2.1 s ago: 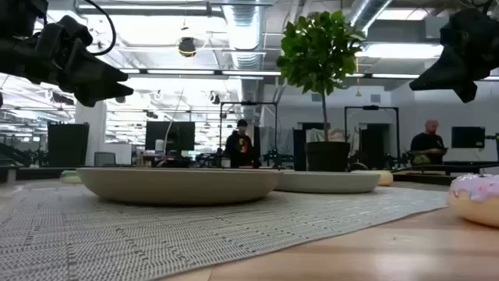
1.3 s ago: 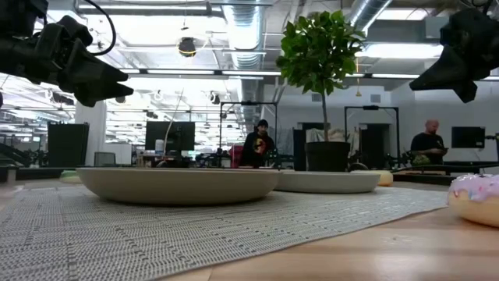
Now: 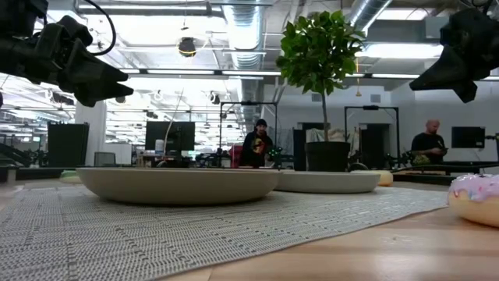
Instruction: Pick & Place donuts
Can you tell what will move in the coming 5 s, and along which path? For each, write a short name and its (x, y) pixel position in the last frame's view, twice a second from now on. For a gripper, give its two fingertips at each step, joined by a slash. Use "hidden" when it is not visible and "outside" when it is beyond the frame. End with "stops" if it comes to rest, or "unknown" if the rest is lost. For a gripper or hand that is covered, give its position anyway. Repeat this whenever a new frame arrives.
robot's right gripper: (411, 88)/(411, 88) (411, 88)/(411, 88) (410, 86)/(410, 86) (407, 82)/(407, 82) (396, 51)/(396, 54) (379, 24)/(380, 40) (371, 54)/(374, 60) (380, 107)/(387, 106) (382, 138)/(390, 132) (384, 157)/(392, 149) (366, 158)/(376, 151)

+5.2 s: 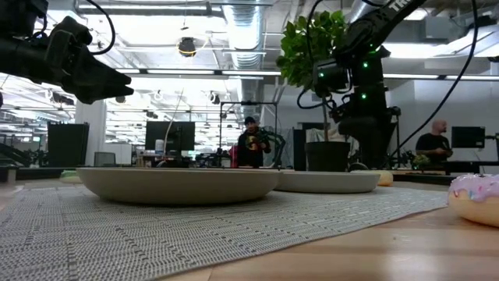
yellow glazed donut: (371, 178) (371, 178) (372, 178) (372, 179) (364, 165) (343, 132) (324, 114) (332, 120) (335, 152) (335, 175) (335, 175)
robot's right gripper: (371, 162)/(381, 155) (367, 170)/(378, 163) (374, 186)/(384, 177) (375, 188)/(382, 183) (380, 171)/(385, 169) (348, 138)/(354, 141) (319, 119)/(323, 125) (334, 128)/(338, 133) (342, 161)/(350, 164) (377, 121)/(381, 126) outside

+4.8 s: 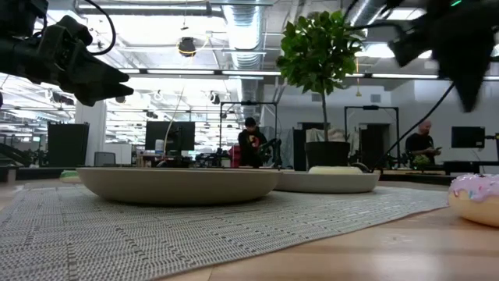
pink frosted donut: hidden hidden hidden hidden hidden hidden hidden hidden (497, 163) (423, 135) (298, 88)
robot's right gripper: (475, 107)/(472, 110) outside outside outside outside outside outside outside outside (405, 127)/(417, 129) (298, 95)/(309, 104)

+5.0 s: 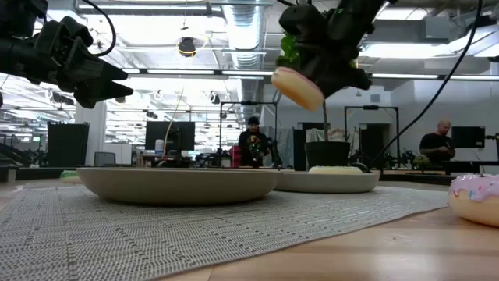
pink frosted donut: (298, 88) (292, 93) (288, 141) (287, 168) (288, 173) stops
robot's left gripper: (133, 91)/(127, 78) (133, 91)/(127, 78) (133, 90)/(128, 77) (133, 90)/(128, 77) (133, 90)/(128, 77) (133, 89)/(125, 75) (132, 89)/(124, 74) (130, 87)/(117, 70) stops
robot's right gripper: (298, 95)/(309, 104) (291, 102)/(298, 108) (288, 144)/(296, 146) (290, 158)/(299, 159) (299, 145)/(308, 148) (339, 99)/(337, 105) (446, 73)/(427, 84) outside outside/(489, 122) outside outside/(492, 158)

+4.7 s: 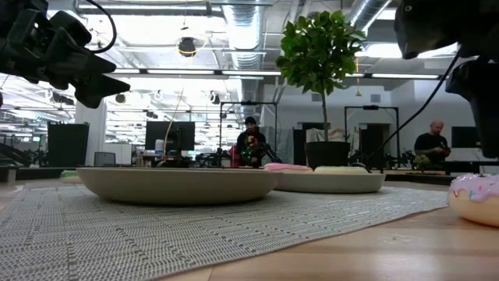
lavender donut with sprinkles and drizzle: (490, 200) (491, 200) (492, 200) (493, 200) (418, 171) (343, 143) (313, 134) (311, 140) (310, 166) stops
robot's right gripper: outside/(494, 152) outside outside outside (481, 154)/(468, 157) (323, 119)/(326, 123) (314, 132)/(319, 133) (314, 132)/(318, 133) (307, 119)/(315, 120) (348, 62)/(349, 66) (391, 42)/(388, 56)

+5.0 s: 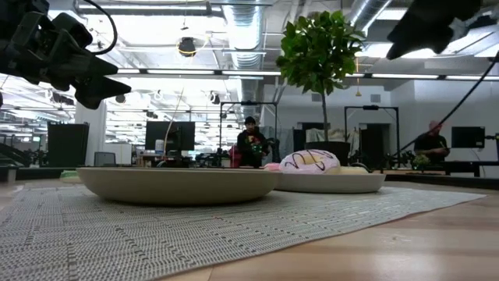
robot's left gripper: (130, 88)/(118, 71) (135, 97)/(127, 82) (141, 98)/(134, 83) (148, 88)/(141, 72) (166, 85)/(163, 71) (181, 128)/(184, 123) (187, 151)/(192, 149) (182, 150)/(189, 151) (184, 149)/(195, 151) (179, 162)/(194, 166) (176, 182)/(191, 187)
robot's right gripper: (391, 42)/(388, 56) (406, 37)/(404, 51) (377, 35)/(373, 47) (370, 7)/(363, 21) (402, 10)/(389, 28) (412, 13)/(397, 32) (413, 12)/(397, 31) (413, 13)/(397, 32) stops

